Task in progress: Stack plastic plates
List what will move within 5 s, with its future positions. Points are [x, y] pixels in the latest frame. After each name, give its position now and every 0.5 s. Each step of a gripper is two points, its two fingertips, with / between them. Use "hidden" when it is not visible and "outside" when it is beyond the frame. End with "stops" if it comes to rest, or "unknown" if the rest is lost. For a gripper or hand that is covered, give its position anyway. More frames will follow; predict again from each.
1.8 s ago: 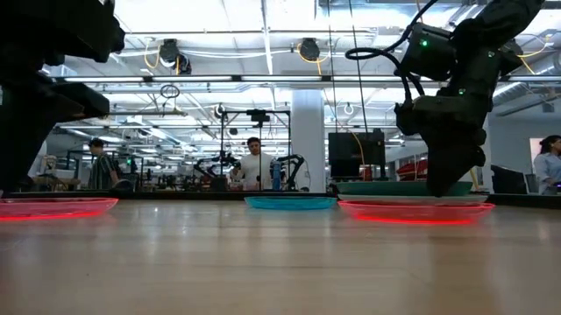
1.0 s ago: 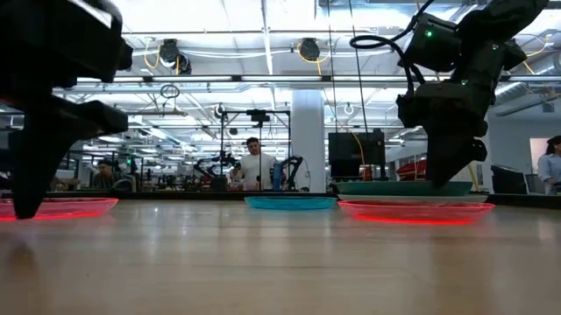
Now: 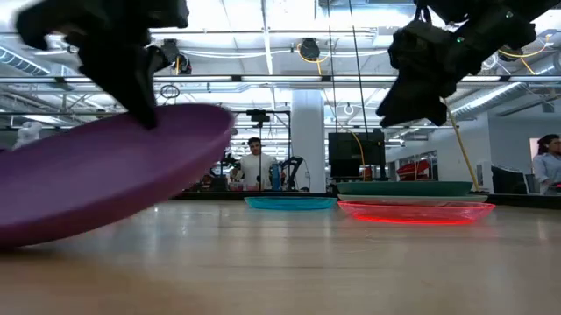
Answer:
purple plastic plate: [88, 176] [183, 155] [250, 139] [259, 131] [281, 123] [360, 116] [373, 138] [384, 162] [393, 172] [394, 182] [394, 182]
robot's left gripper: [158, 126]/[158, 126] [214, 106]/[214, 106] [217, 106]/[217, 106] [225, 99]/[225, 99] [233, 80]/[238, 84] [278, 59]/[280, 58] [277, 71]/[279, 70] [262, 103]/[263, 101] [255, 112]/[256, 110] [248, 118]/[248, 115] [231, 133]/[230, 131]
robot's right gripper: [378, 107]/[382, 117] [328, 72]/[331, 84] [305, 99]/[311, 105] [302, 108]/[303, 109] [316, 103]/[317, 104] [378, 105]/[379, 106] [386, 134]/[387, 135] [407, 160]/[408, 161] [412, 163]/[416, 165] [426, 168]/[437, 171] [404, 140]/[413, 144]

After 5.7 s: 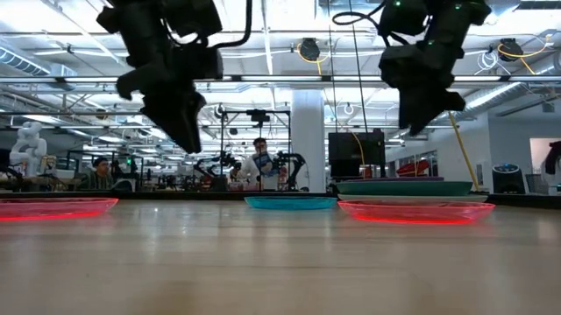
translucent pink plate: [415, 212] [415, 212] [415, 212] [409, 211] [401, 206] [392, 200] [339, 157] [328, 118] [356, 142] [384, 165] [393, 178]
robot's left gripper: [199, 150]/[192, 151] [198, 152]/[190, 153] [208, 150]/[201, 152] [210, 151]/[206, 153] stops
robot's right gripper: [405, 125]/[414, 131] [436, 155]/[448, 160] [445, 192]/[457, 194] [429, 201]/[438, 203] [430, 200]/[431, 201] [418, 178]/[418, 178] [372, 142]/[372, 142] [359, 111]/[359, 111] [407, 132]/[407, 132] [406, 155]/[408, 155] [403, 151]/[412, 151]

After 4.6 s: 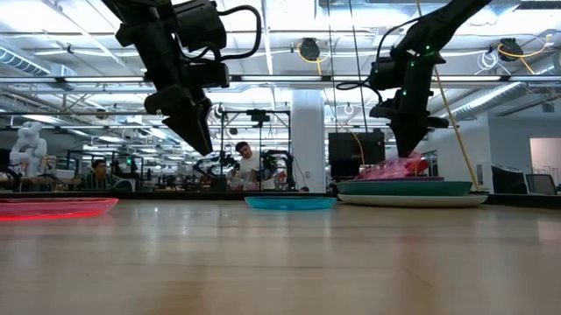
translucent pink plate: [389, 170] [394, 180] stops
robot's left gripper: [211, 151]/[206, 153] [215, 148]/[212, 150] [263, 116]/[263, 114] [282, 162]/[286, 162] [271, 191]/[276, 191] [267, 200]/[272, 201] [267, 202]/[270, 202] [268, 202]/[269, 202] [266, 178]/[268, 178] [275, 129]/[276, 128] [260, 153]/[261, 153]
robot's right gripper: [405, 155]/[409, 155] [396, 145]/[404, 145] [384, 115]/[389, 118] [392, 92]/[395, 96] [391, 91]/[394, 95] [391, 92]/[394, 95] [391, 92]/[394, 95] [391, 92]/[394, 95] [391, 91]/[394, 95] [369, 106]/[372, 109] [336, 115]/[342, 122]

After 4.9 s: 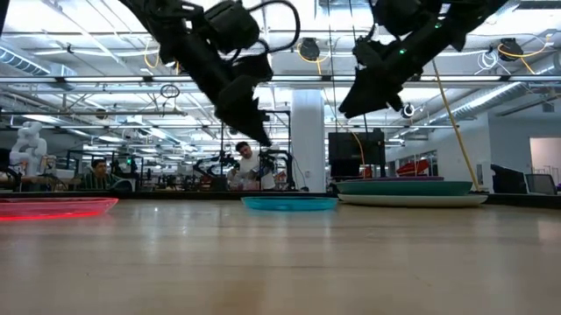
translucent blue plate: [290, 204] [290, 204] [290, 204] [287, 204] [283, 204] [282, 204] [273, 204] [268, 203] stops
robot's left gripper: [267, 144]/[268, 144] [253, 169]/[253, 170] [251, 186]/[251, 187] [247, 196]/[247, 197] [246, 199]/[246, 200] [245, 195]/[245, 196] [236, 193]/[235, 193] [229, 170]/[228, 170] [230, 187]/[229, 187] [227, 195]/[227, 195] [227, 195]/[227, 195]
robot's right gripper: [341, 110]/[347, 115] [338, 159]/[348, 166] [338, 180]/[351, 187] [325, 161]/[339, 169] [336, 172]/[351, 178] [330, 180]/[345, 186] [333, 190]/[348, 195] [333, 184]/[348, 189] [319, 188]/[333, 195] [315, 197]/[329, 203] [309, 195]/[323, 202]

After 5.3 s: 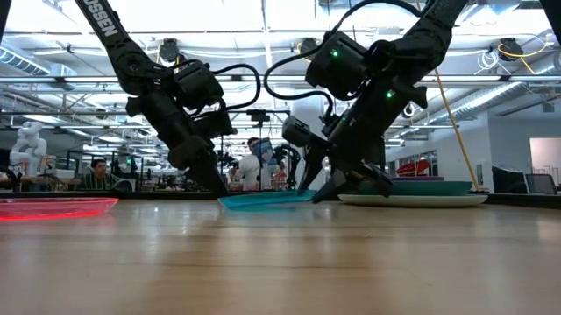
translucent blue plate: [266, 199] [265, 198] [263, 197] [260, 198] [260, 186] [266, 194] [272, 202] stops
robot's left gripper: [227, 194]/[227, 195] [228, 194]/[227, 194] [234, 189]/[234, 189] [244, 157]/[244, 156] [247, 101]/[248, 100] [236, 44]/[236, 42] [231, 134]/[230, 134] [231, 164]/[231, 164] [246, 168]/[246, 168] [242, 172]/[242, 172] [243, 171]/[243, 171]
robot's right gripper: [304, 190]/[317, 197] [307, 191]/[312, 194] [308, 192]/[312, 194] [306, 193]/[310, 195] [300, 166]/[303, 168] [328, 132]/[330, 134] [328, 159]/[328, 160] [333, 164]/[341, 173] [332, 169]/[346, 180] [335, 167]/[344, 174] [321, 146]/[325, 151]

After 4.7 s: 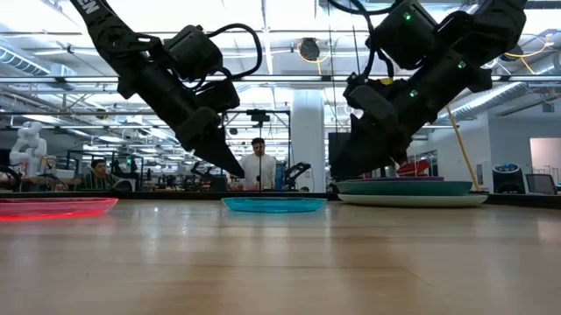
translucent blue plate: [274, 205] [274, 205] [274, 205] [274, 205] [277, 204] [281, 204] [285, 203] [291, 199] [299, 162] [327, 153] [360, 152]
robot's left gripper: [242, 172]/[242, 172] [243, 171]/[243, 171] [243, 170]/[244, 170] [243, 171]/[243, 171] [245, 169]/[245, 169] [246, 167]/[246, 167] [246, 167]/[246, 167] [246, 168]/[246, 168] [242, 140]/[242, 140] [237, 121]/[237, 121] [234, 124]/[234, 124]
robot's right gripper: [335, 165]/[342, 171] [303, 144]/[306, 147] [317, 166]/[311, 161] [322, 196]/[315, 188] [320, 203]/[313, 195] [318, 204]/[315, 201] [315, 202]/[315, 202] [319, 196]/[319, 196] [318, 149]/[318, 149] [353, 125]/[353, 125] [387, 139]/[387, 139]

